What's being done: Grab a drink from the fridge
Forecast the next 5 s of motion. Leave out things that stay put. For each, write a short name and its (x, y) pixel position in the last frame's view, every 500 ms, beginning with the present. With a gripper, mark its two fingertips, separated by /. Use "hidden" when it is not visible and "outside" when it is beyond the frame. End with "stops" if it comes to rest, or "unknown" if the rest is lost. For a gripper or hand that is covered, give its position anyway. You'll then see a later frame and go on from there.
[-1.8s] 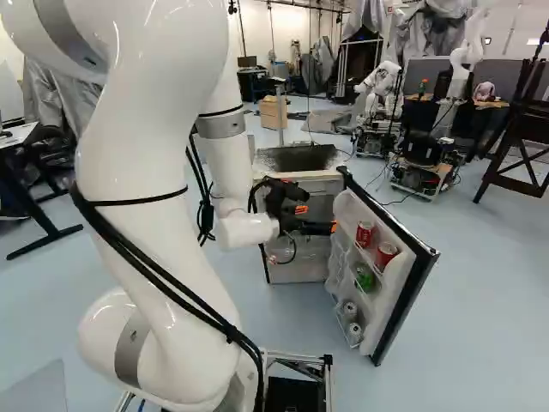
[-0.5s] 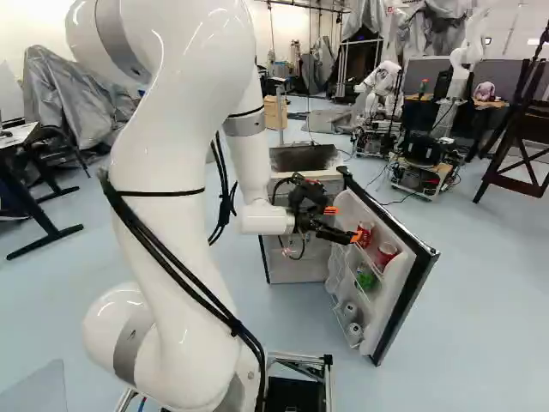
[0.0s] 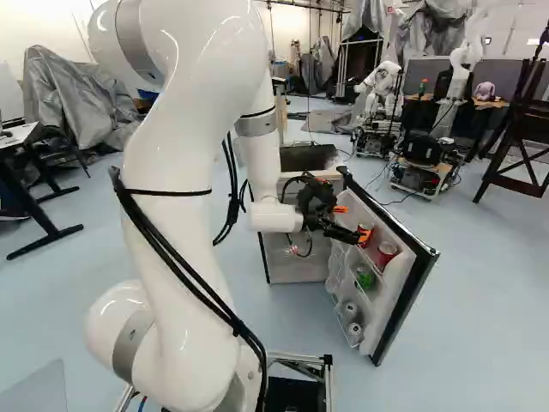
red soda can: (365, 234) (365, 234) (365, 234) (365, 234) (365, 234) (367, 235) (366, 235) (363, 233) (359, 228) (354, 224) (341, 217)
black gripper with orange fingertips: (368, 238)/(347, 209) (375, 239)/(353, 212) (376, 240)/(355, 215) (376, 241)/(355, 215) (378, 240)/(359, 216) (376, 233)/(367, 221) (376, 233)/(368, 220) (371, 230)/(363, 217) (367, 225)/(358, 213) (362, 220)/(353, 209) (349, 213)/(338, 202)

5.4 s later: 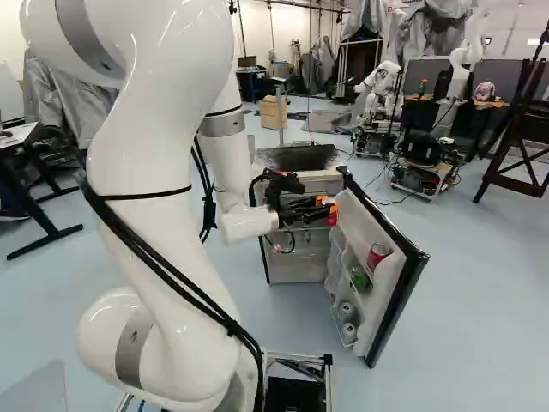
red soda can: (329, 212) (314, 209) (296, 206) (281, 201) (268, 197) (264, 194) (266, 192) (270, 189) (275, 181) (279, 173) (280, 168)
black gripper with orange fingertips: (336, 208)/(325, 198) (321, 203)/(308, 196) (303, 200)/(289, 194) (288, 195)/(273, 190) (275, 191)/(260, 187) (271, 188)/(256, 184) (274, 185)/(258, 182) (278, 183)/(262, 179) (283, 174)/(267, 171) (286, 166)/(271, 163) (287, 160)/(271, 157)

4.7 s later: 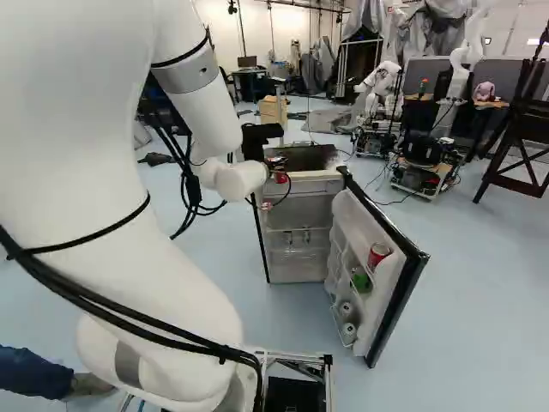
red soda can: (280, 171) (280, 166) (280, 162) stops
black gripper with orange fingertips: (287, 163)/(272, 161) (287, 158)/(271, 155) (287, 154)/(272, 152) (289, 153)/(273, 151) (290, 152)/(274, 150) (290, 153)/(274, 151) (290, 154)/(274, 152) (299, 154)/(264, 150) (304, 156)/(263, 150) (316, 164)/(276, 153) (329, 176)/(290, 160)

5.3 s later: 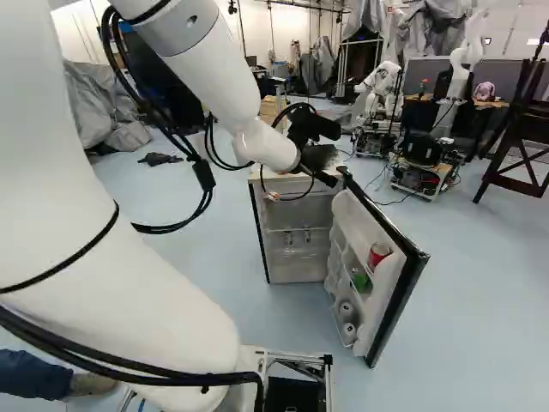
black gripper with orange fingertips: (335, 183)/(297, 164) (347, 185)/(306, 164) (358, 186)/(316, 163) (371, 187)/(326, 162) (383, 188)/(337, 160) (397, 195)/(351, 165) (411, 204)/(366, 171) (423, 212)/(379, 177) (426, 219)/(388, 183) (421, 227)/(389, 190) (413, 235)/(384, 198)

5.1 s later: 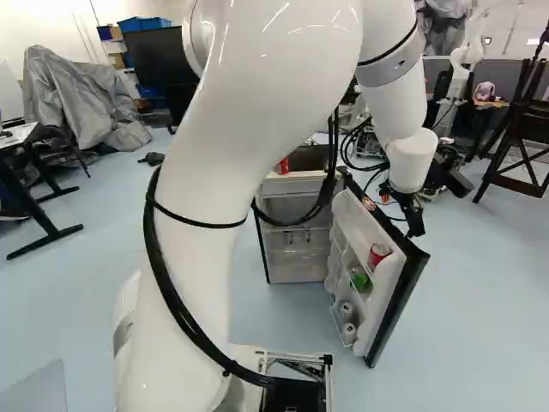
black mini fridge door: (375, 267) (374, 267) (371, 268) (362, 269) (348, 269) (334, 268) (324, 266) (317, 264) (312, 261) (308, 259) (306, 256)
black gripper with orange fingertips: (412, 237)/(383, 199) (408, 239)/(380, 202) (404, 239)/(375, 203) (397, 239)/(369, 203) (389, 239)/(362, 203) (382, 239)/(356, 203) (375, 238)/(349, 203) (367, 238)/(342, 203) (360, 238)/(334, 203) (353, 237)/(327, 203) (346, 236)/(321, 203)

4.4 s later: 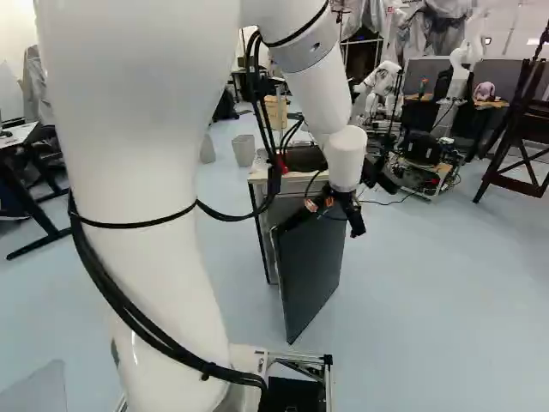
black mini fridge door: (309, 259) (307, 256) (304, 253) (302, 249) (301, 246) (300, 242) (300, 240) (300, 238) stops
black gripper with orange fingertips: (354, 237)/(329, 203) (347, 236)/(322, 203) (340, 234)/(315, 202) (331, 231)/(307, 201) (324, 229)/(299, 200) (317, 225)/(291, 198) (310, 222)/(284, 196) (304, 218)/(277, 195) (298, 217)/(270, 195) (298, 220)/(266, 200) (301, 219)/(263, 208)

